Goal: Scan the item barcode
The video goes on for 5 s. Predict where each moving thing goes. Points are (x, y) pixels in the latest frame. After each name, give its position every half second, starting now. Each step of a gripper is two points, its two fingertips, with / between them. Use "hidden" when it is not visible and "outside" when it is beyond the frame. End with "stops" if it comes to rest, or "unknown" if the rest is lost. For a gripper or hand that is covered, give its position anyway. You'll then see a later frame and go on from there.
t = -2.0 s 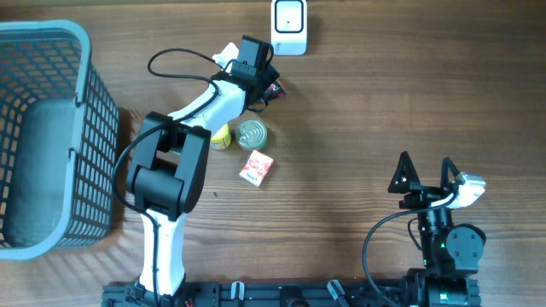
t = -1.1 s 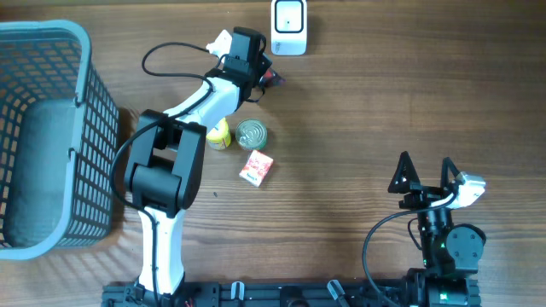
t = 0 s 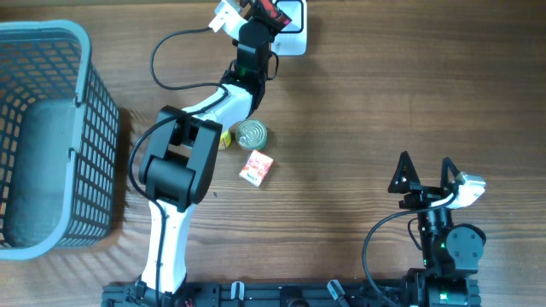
red and black snack packet: (272, 12) (259, 36) (250, 54) hidden (250, 54) (251, 54) (253, 54) (254, 47) (257, 21) (274, 6) (272, 10)
robot's left gripper: (259, 2)/(259, 2) outside outside (253, 19)/(253, 19) (219, 25)/(238, 0) (223, 56)/(236, 35) (239, 47)/(239, 47) (243, 42)/(243, 42) (240, 1)/(240, 1) outside outside

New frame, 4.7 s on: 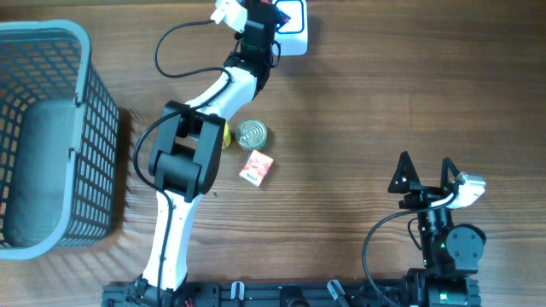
red and black snack packet: (272, 11) (272, 9) (272, 12) (275, 13) (293, 32) (318, 64) (344, 96) (345, 92) (346, 90) hidden hidden
robot's left gripper: outside outside outside outside (287, 8)/(287, 8) (335, 66)/(335, 66) (326, 96)/(351, 89) (167, 21)/outside (142, 61)/(188, 42) (149, 76)/(193, 58) (149, 78)/(193, 60)
robot's right gripper: (405, 153)/(444, 158) (405, 153)/(444, 158) (405, 153)/(444, 158) (405, 153)/(444, 158) (405, 153)/(444, 158) (405, 153)/(444, 158) (379, 163)/(414, 156) (367, 108)/(404, 115) (306, 90)/(342, 94) (324, 76)/(356, 85) (331, 88)/(350, 93)

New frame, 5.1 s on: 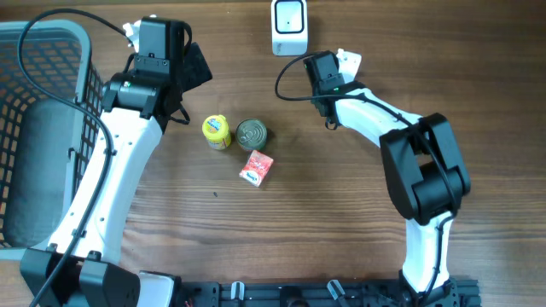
red and black snack packet: hidden (359, 87) hidden (514, 155) (519, 159) (525, 164) stops
robot's left gripper: (149, 79)/(193, 61) (149, 79)/(194, 61) (157, 79)/(200, 62) (159, 79)/(203, 61) (161, 79)/(205, 62) (152, 79)/(197, 60) (145, 127)/(189, 96) (71, 167)/(119, 127) (42, 200)/(91, 158) stops
robot's right gripper: (329, 87)/(349, 93) (349, 84)/(355, 86) (385, 91)/(386, 91) (479, 122)/(480, 123) (520, 140)/outside (455, 44)/(501, 68) (338, 104)/(382, 114) (261, 173)/(283, 141) (250, 184)/(267, 150) (251, 185)/(269, 154) (248, 176)/(269, 158)

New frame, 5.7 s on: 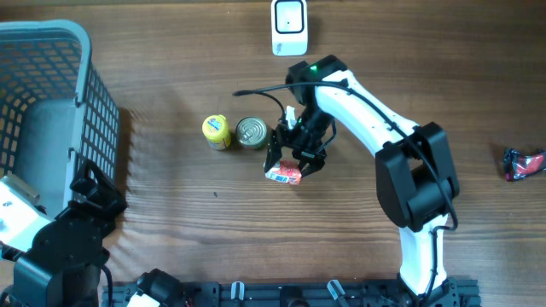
small red and white box: (284, 171) (270, 149) (274, 55) (285, 5) (285, 11) (284, 16) (357, 7) hidden (522, 137) stops
robot's left gripper: (42, 204)/(92, 163) (42, 204)/(92, 163) (57, 205)/(106, 165) (54, 204)/(102, 162) (53, 204)/(100, 162) (52, 204)/(100, 162) (57, 195)/(102, 152) (122, 159)/(169, 127) (140, 149)/(186, 118) (106, 159)/(157, 130) (70, 197)/(124, 167)
robot's right gripper: (266, 171)/(293, 179) (254, 147)/(275, 154) (265, 53)/(288, 49) (272, 6)/outside (275, 22)/(300, 15) (277, 20)/(301, 11) (360, 17)/(390, 11) (501, 95)/(529, 107) (494, 109)/(527, 135) (321, 65)/(363, 64) (271, 133)/(295, 104)

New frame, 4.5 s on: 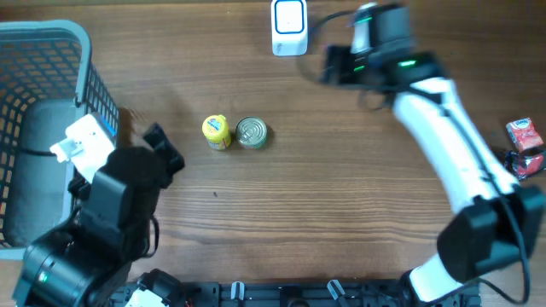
green tin can: (252, 132) (252, 132) (253, 133) (256, 134) (258, 129) (258, 122) (257, 121) (255, 116) (274, 128) (294, 146) (299, 149)
robot's left gripper: (106, 159)/(157, 130) (70, 197)/(124, 167) (71, 198)/(125, 168) (71, 198)/(125, 168) (70, 200)/(125, 170) (69, 204)/(124, 174) (69, 204)/(124, 174) (68, 207)/(124, 177) (68, 207)/(124, 177) (70, 207)/(125, 178) (73, 206)/(128, 178)
robot's right gripper: (321, 65)/(363, 64) (271, 133)/(295, 104) (254, 151)/(267, 118) (248, 144)/(259, 108) (245, 128)/(256, 92) (242, 128)/(252, 92) (256, 134)/(271, 108) (248, 126)/(263, 105) (261, 134)/(279, 114) (290, 165)/(307, 144) (293, 158)/(314, 132)

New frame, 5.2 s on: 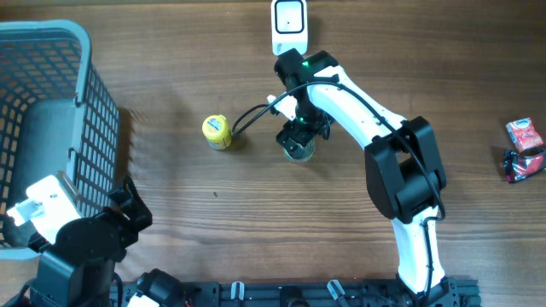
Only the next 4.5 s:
robot's right gripper: (293, 156)/(318, 131) (268, 125)/(302, 149) (286, 120)/(290, 156) (288, 117)/(291, 153) (293, 129)/(297, 163) (308, 138)/(315, 171) (299, 143)/(302, 178) (297, 140)/(310, 166) (289, 135)/(313, 149) (287, 140)/(301, 117)

